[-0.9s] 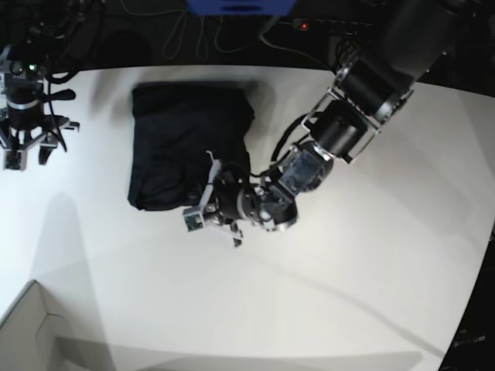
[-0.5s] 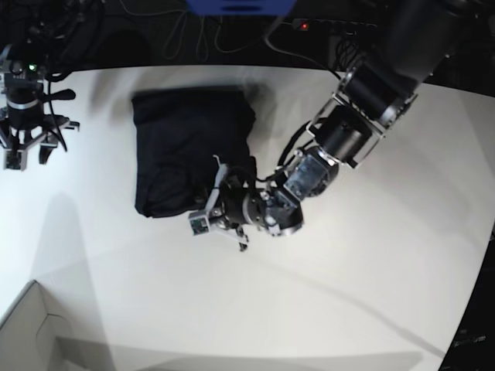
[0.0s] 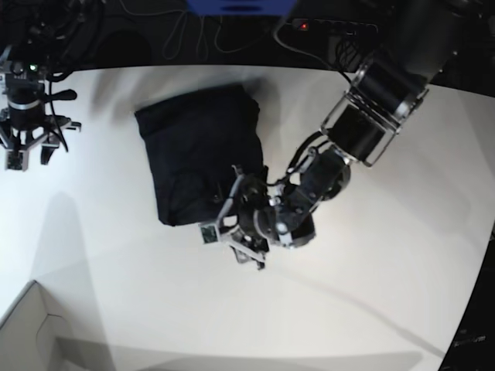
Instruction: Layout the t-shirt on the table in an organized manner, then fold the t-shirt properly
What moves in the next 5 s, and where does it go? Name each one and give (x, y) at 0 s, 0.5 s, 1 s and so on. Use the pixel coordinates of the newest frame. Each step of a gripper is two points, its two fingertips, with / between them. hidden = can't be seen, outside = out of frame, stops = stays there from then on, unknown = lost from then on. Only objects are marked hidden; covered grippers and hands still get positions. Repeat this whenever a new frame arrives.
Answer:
robot's left gripper: (225, 225)/(219, 195) (281, 274)/(258, 236) (451, 167)/(415, 157) (477, 102)/(443, 102) (480, 105)/(446, 104) (484, 100)/(450, 99) (473, 76)/(439, 74) outside/(465, 56) (492, 30)/(464, 38) (489, 43)/(461, 51) (426, 33)/(426, 33)
robot's right gripper: (45, 161)/(22, 158) (69, 150)/(44, 152) (113, 128)/(98, 131) (162, 111)/(161, 112) (166, 108)/(165, 108) (178, 96)/(177, 97) (116, 104)/(115, 104) (121, 106)/(120, 106) (147, 108)/(145, 108) (134, 106)/(133, 106) (73, 65)/(71, 65)

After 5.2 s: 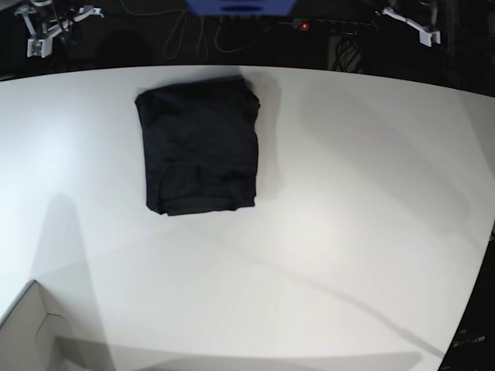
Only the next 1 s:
robot's left gripper: (392, 28)/(392, 28) (337, 28)/(337, 28) (350, 39)/(350, 39)
robot's right gripper: (69, 37)/(68, 37) (121, 14)/(120, 14) outside

